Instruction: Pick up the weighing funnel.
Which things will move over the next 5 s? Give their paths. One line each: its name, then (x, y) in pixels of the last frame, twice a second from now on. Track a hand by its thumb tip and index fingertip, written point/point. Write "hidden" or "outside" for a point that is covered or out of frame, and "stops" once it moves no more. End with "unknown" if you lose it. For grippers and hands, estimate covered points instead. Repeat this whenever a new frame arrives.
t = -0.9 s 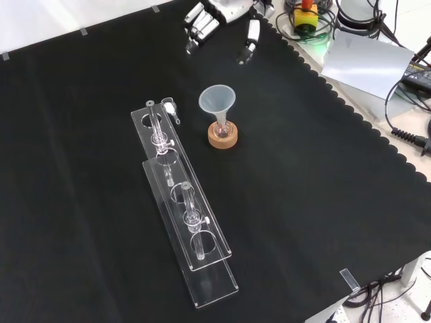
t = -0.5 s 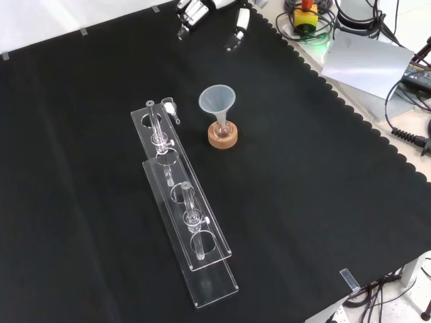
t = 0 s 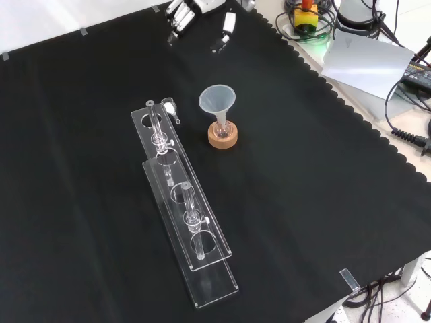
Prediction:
white five-fingered robot hand: (213, 51)/(169, 44) (200, 68)/(158, 65) (188, 84)/(150, 85) (186, 96)/(150, 99) (186, 101)/(151, 103) (185, 104)/(152, 105) (183, 105)/(150, 106) (182, 106)/(150, 106) (182, 106)/(150, 107) stops

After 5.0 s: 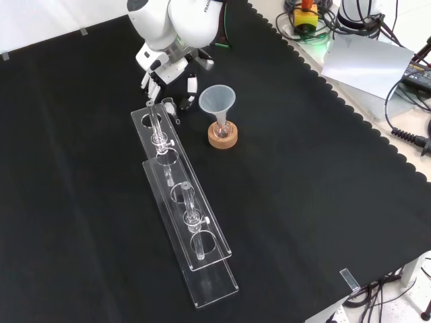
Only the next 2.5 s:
glass weighing funnel with white powder: (171, 109) (171, 109) (173, 107) (171, 99) (171, 85) (173, 71)
white five-fingered robot hand: (182, 108)/(152, 109) (182, 108)/(154, 109) (182, 108)/(160, 106) (181, 100)/(159, 97) (182, 86)/(157, 83) (185, 72)/(160, 68)

